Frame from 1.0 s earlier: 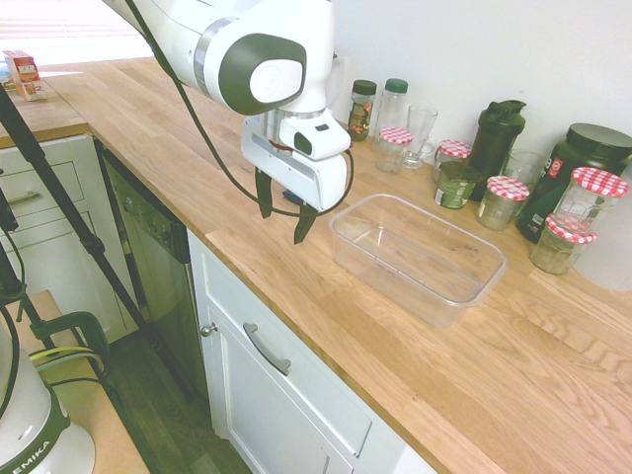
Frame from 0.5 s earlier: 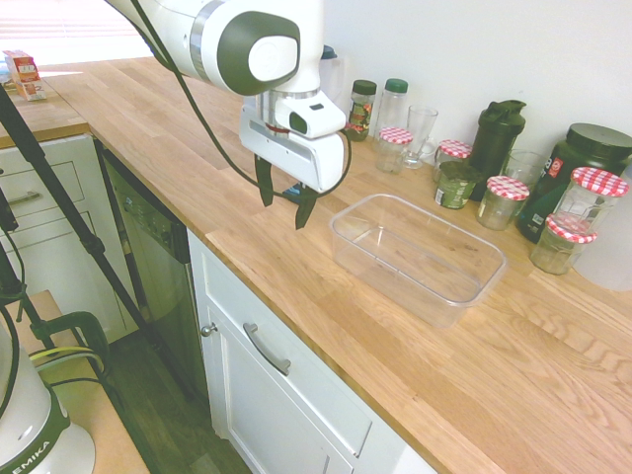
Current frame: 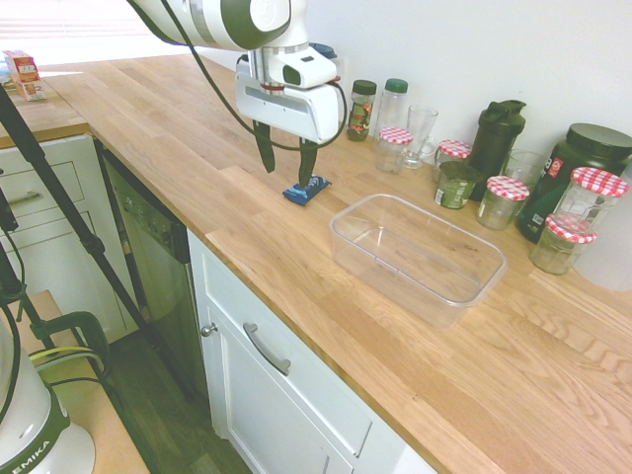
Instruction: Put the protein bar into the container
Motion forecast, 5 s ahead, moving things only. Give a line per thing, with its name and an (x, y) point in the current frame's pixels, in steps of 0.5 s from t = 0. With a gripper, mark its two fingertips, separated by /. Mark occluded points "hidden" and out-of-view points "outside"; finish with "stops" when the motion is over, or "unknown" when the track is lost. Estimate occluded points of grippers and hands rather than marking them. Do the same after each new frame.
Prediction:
blue protein bar: (307, 190) (307, 190) (307, 190) (307, 190) (307, 190) (307, 190) (309, 190) (311, 161) (347, 162) (359, 182) (359, 206)
gripper: (307, 181)/(275, 167) (315, 171)/(284, 163) (317, 174)/(287, 166) (323, 186)/(294, 177) (326, 191)/(297, 182) (321, 192)/(297, 183) (318, 192)/(304, 186) (320, 161)/(309, 157) (358, 149)/(345, 143) (380, 191)/(367, 183) (373, 216)/(361, 209)

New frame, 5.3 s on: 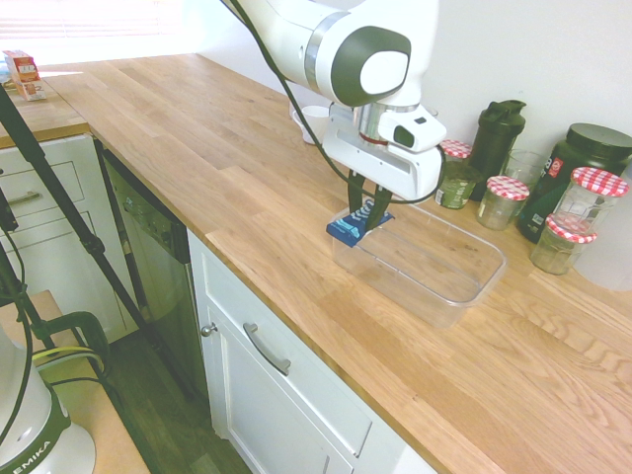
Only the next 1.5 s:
blue protein bar: (359, 222) (362, 232) (365, 241) (368, 250)
gripper: (370, 227)/(359, 220) (370, 230)/(359, 222) (372, 230)/(359, 221) (390, 223)/(362, 205)

